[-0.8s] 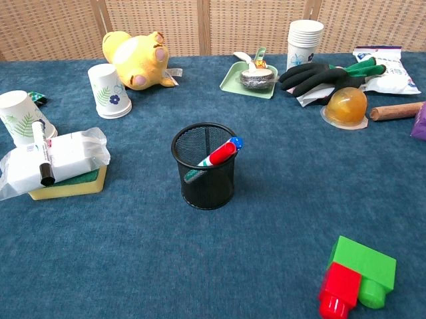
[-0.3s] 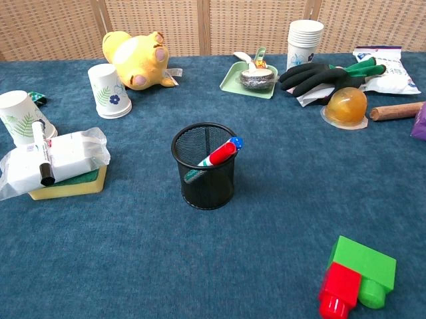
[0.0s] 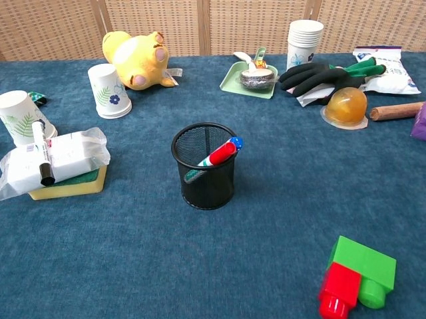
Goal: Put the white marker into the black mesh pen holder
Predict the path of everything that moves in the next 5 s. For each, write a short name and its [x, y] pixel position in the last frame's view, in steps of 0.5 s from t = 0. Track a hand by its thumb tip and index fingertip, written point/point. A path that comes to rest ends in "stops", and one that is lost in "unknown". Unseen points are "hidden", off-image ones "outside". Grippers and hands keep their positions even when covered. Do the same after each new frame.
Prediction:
white marker with black cap: [43, 153] [43, 153] [43, 153] [43, 153] [43, 153] [48, 152] [48, 145] [39, 94] [78, 36] [152, 56] [190, 73]
silver five-fingered robot hand: outside outside [0, 138]/[23, 112] [13, 147]/[39, 122] [30, 155]/[55, 132] [42, 155]/[55, 139] [43, 149]/[50, 137] [34, 98]/[41, 85] [68, 26]/[78, 14] [143, 40]/[154, 29] [184, 60]/[195, 49]

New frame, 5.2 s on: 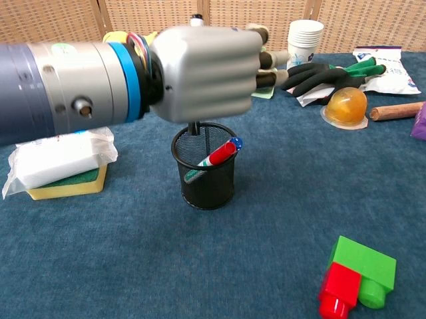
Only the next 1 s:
white marker with black cap: [196, 75] [223, 138] [222, 139]
silver five-fingered robot hand: [190, 64]/[202, 53] [190, 66]/[220, 50] [83, 0]/[116, 0]

